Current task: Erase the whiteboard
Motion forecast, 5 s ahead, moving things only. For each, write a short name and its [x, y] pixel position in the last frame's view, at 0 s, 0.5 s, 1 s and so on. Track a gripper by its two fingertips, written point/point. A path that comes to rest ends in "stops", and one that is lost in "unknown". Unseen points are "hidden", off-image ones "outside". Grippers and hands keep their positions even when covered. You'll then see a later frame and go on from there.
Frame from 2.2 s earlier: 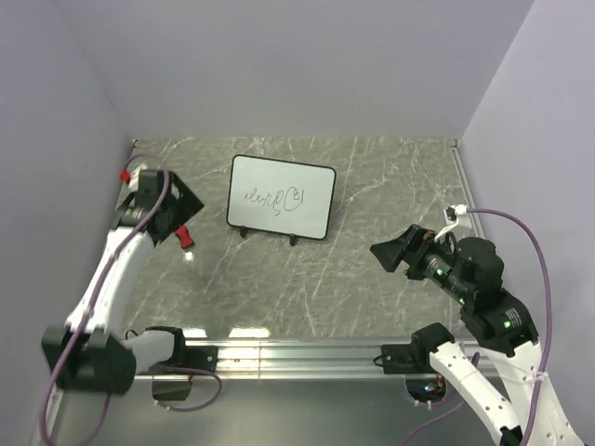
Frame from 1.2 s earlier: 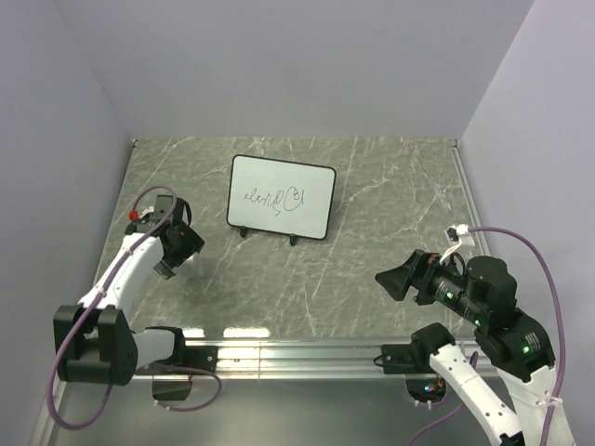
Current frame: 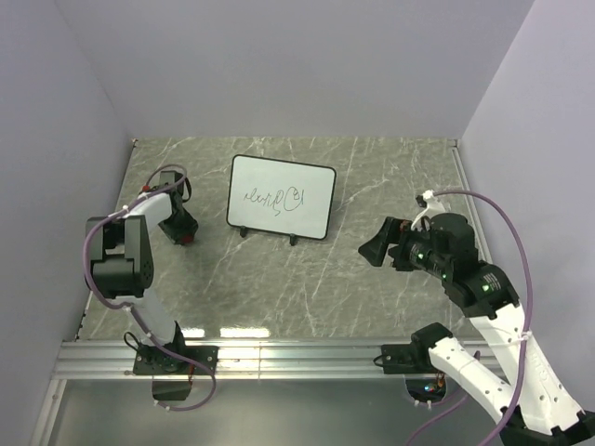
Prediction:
red eraser: [183, 234] [198, 220] [250, 195] [310, 199] [317, 201] [319, 196] [310, 194] [279, 193] [260, 201] [296, 222] [252, 193]
black-framed whiteboard: [281, 197] [281, 197] [281, 197] [281, 197] [281, 197] [281, 197] [280, 195] [279, 195] [277, 192] [277, 191] [273, 174]
robot's left gripper: [182, 242]/[191, 235] [190, 233]/[198, 227] [254, 203]/[264, 198] [301, 210]/[311, 207] [310, 217]/[320, 214] [314, 206]/[324, 204] [313, 204]/[323, 201] [262, 202]/[270, 198] [261, 210]/[270, 207] [291, 231]/[300, 228] [239, 204]/[246, 199]
robot's right gripper: [360, 248]/[388, 251] [356, 231]/[386, 234] [339, 192]/[366, 198] [335, 177]/[348, 186] [329, 177]/[338, 185] [321, 177]/[324, 180] [320, 179]/[322, 180] [318, 178]/[319, 179] [317, 181]/[319, 182] [317, 181]/[318, 182] [312, 187]/[312, 187]

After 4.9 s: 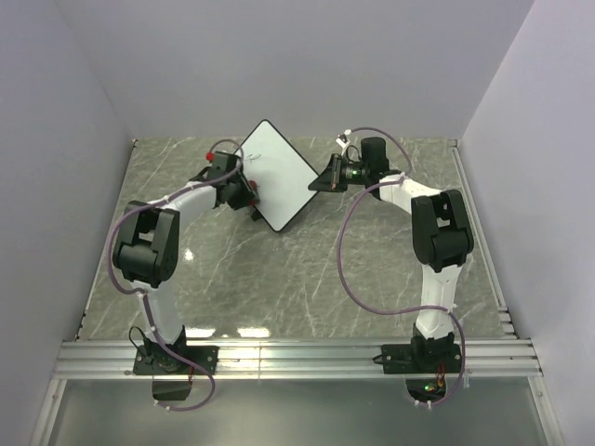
red eraser: [252, 193] [253, 192] [268, 180] [253, 184] [255, 183] [255, 189] [258, 184] [270, 144] [242, 162] [270, 140] [249, 149]
robot's left gripper: [249, 203]/[257, 198] [250, 201]/[258, 196] [267, 190]/[274, 186] [250, 194]/[257, 189] [276, 174]/[283, 170] [260, 194]/[266, 189] [259, 190]/[265, 185] [272, 151]/[278, 146] [243, 173]/[249, 168] [270, 152]/[277, 149] [252, 159]/[258, 156]

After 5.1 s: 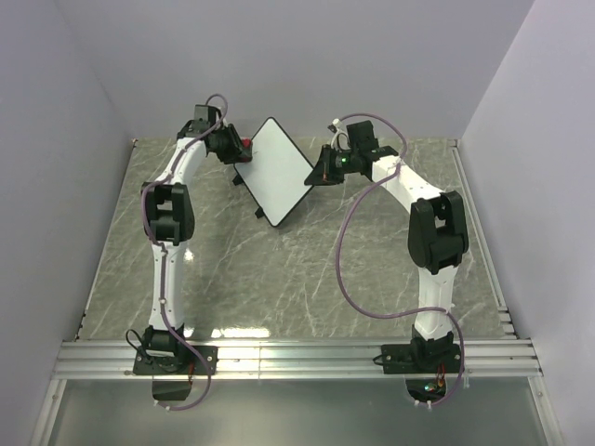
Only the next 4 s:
red eraser: [244, 151] [249, 144] [259, 136] [248, 140] [228, 159] [209, 199] [195, 228] stops
robot's left gripper: [246, 161]/[252, 157] [245, 158]/[251, 154] [264, 145]/[271, 141] [252, 160]/[259, 156] [204, 152]/[211, 147] [190, 228]/[199, 221] [185, 247]/[210, 227] [184, 235]/[209, 214] [173, 216]/[201, 192]
robot's right gripper: [306, 185]/[306, 185] [306, 185]/[306, 185] [306, 188]/[306, 188] [305, 188]/[306, 188] [288, 193]/[306, 195] [313, 172]/[334, 176] [327, 212]/[347, 215] [338, 232]/[356, 232] [349, 263]/[365, 262]

